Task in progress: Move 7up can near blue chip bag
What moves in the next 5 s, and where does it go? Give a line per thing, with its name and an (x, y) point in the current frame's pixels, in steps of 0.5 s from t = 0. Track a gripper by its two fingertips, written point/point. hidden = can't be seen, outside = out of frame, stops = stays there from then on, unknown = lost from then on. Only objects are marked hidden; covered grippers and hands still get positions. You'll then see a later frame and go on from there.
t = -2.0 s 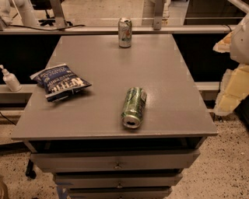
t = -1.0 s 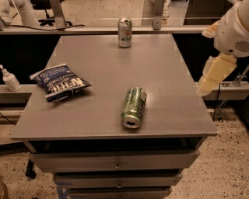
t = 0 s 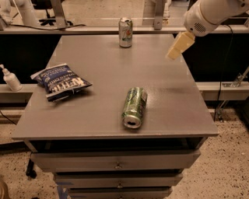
white gripper with yellow fingers: (168, 58)/(184, 16) (160, 54)/(181, 18) (159, 55)/(180, 20) (149, 57)/(170, 27) (142, 53)/(164, 28) (136, 49)/(159, 26) (127, 45)/(152, 24) (119, 46)/(145, 24) (117, 45)/(142, 24) (116, 41)/(140, 24) (117, 37)/(133, 27)

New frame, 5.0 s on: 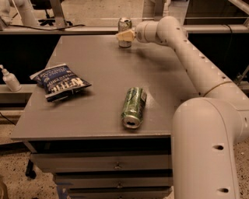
silver 7up can: (125, 33) (128, 31) (128, 33) (128, 35) (127, 38) (121, 47) (120, 49) (111, 57) (102, 65) (94, 72) (86, 79)
white gripper with yellow fingers: (117, 37)/(133, 27) (120, 35)/(130, 28) (121, 37)/(130, 30) (121, 41)/(130, 32) (121, 44)/(130, 33) (115, 54)/(124, 41) (114, 56)/(122, 43) (106, 65)/(114, 50) (98, 73)/(105, 58) (89, 81)/(96, 65) (82, 88)/(89, 70)

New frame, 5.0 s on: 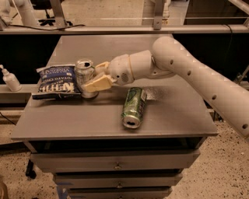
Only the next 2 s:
white gripper with yellow fingers: (82, 88)/(89, 70) (81, 90)/(87, 72) (79, 91)/(85, 72) (85, 96)/(91, 64) (92, 92)/(98, 54)

